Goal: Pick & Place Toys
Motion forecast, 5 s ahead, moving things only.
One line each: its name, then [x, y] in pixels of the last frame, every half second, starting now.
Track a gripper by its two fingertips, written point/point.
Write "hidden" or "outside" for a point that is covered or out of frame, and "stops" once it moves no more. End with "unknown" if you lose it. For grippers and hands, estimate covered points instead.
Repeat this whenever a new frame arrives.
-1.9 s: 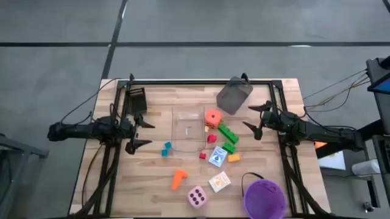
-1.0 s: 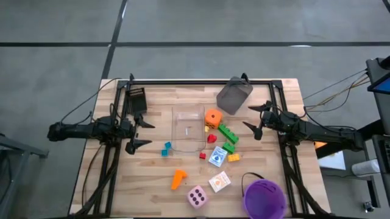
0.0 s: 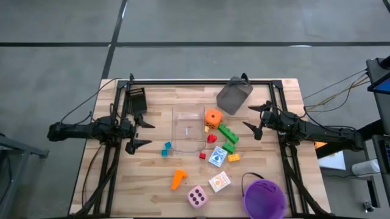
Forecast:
robot's left gripper: [155, 128]/[152, 141] [155, 128]/[152, 141] [154, 120]/[154, 134] [154, 119]/[154, 132] [153, 117]/[155, 130] stops
robot's right gripper: [243, 122]/[247, 109] [243, 122]/[247, 109] [243, 122]/[247, 109] [243, 122]/[247, 108] [245, 117]/[249, 104] [245, 108]/[253, 97] [239, 117]/[245, 106] [230, 121]/[236, 109] [226, 133]/[231, 121] [227, 139]/[232, 127] [229, 139]/[232, 131]

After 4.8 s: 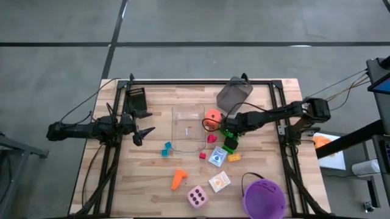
long green brick: [228, 133] [229, 134] [228, 133] [226, 129] [222, 127] [225, 114] [219, 110] [208, 114] [196, 119] [191, 121] [190, 123]
robot's right gripper: [228, 139]/[233, 128] [230, 136]/[232, 132] [233, 134]/[233, 133] [232, 129]/[232, 129] [222, 127]/[222, 127] [227, 112]/[227, 112] [220, 108]/[220, 108] [199, 116]/[199, 116] [192, 120]/[192, 120] [192, 120]/[192, 120] [192, 123]/[192, 117]

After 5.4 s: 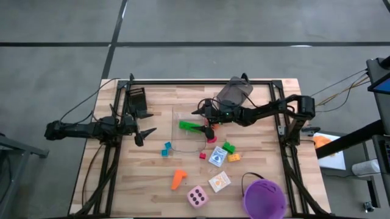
small blue block: [165, 153] [165, 153] [165, 153] [165, 153] [165, 153] [165, 153] [165, 153] [165, 150] [165, 147] [168, 142] [178, 128]
robot's left gripper: [154, 115]/[156, 128] [154, 115]/[157, 128] [158, 121]/[160, 133] [162, 137]/[162, 149] [162, 145]/[162, 156] [164, 146]/[165, 158] [166, 145]/[167, 157] [165, 147]/[166, 153] [164, 150]/[164, 155] [167, 140]/[167, 145] [180, 126]/[181, 131]
robot's right gripper: [191, 127]/[192, 114] [206, 124]/[207, 109] [219, 122]/[221, 109] [221, 124]/[224, 111] stops

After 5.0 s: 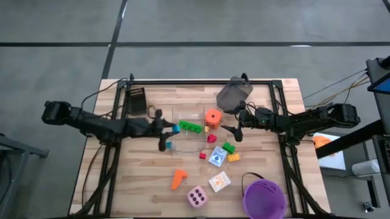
small blue block: [176, 128] [184, 129] [187, 129] [186, 126] [185, 123] [186, 121] [185, 118] [184, 116] [185, 120] [177, 119] hidden
robot's left gripper: [179, 126]/[180, 131] [189, 128]/[189, 134] [189, 126]/[190, 137] [189, 123]/[190, 138] [188, 119]/[188, 133] [189, 115]/[190, 128] [188, 119]/[189, 124] [187, 111]/[189, 124] [187, 115]/[188, 122] [179, 115]/[178, 128] [168, 116]/[162, 130]

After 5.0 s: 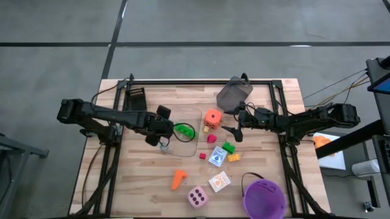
small blue block: [163, 146] [162, 146] [161, 145] [163, 145] [163, 145] [163, 144] [163, 144] [162, 144] hidden [169, 131] [178, 136]
robot's left gripper: [167, 117]/[162, 130] [173, 126]/[164, 138] [171, 124]/[162, 135] [164, 119]/[159, 132] [163, 135]/[161, 149] [165, 137]/[163, 151] [164, 138]/[164, 147] [161, 140]/[160, 144] [159, 127]/[160, 132] [170, 128]/[171, 133] [178, 134]/[178, 142]

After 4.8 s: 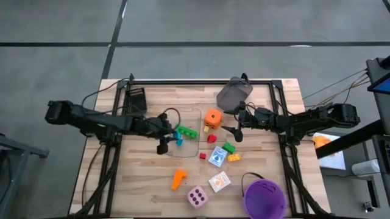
robot's left gripper: [177, 134]/[177, 139] [178, 130]/[178, 145] [175, 149]/[174, 162] [173, 164]/[176, 175] [175, 167]/[180, 180] [171, 172]/[176, 184] [171, 174]/[178, 185] [171, 173]/[179, 184] [168, 173]/[173, 181] [164, 179]/[166, 183] [172, 179]/[172, 185]

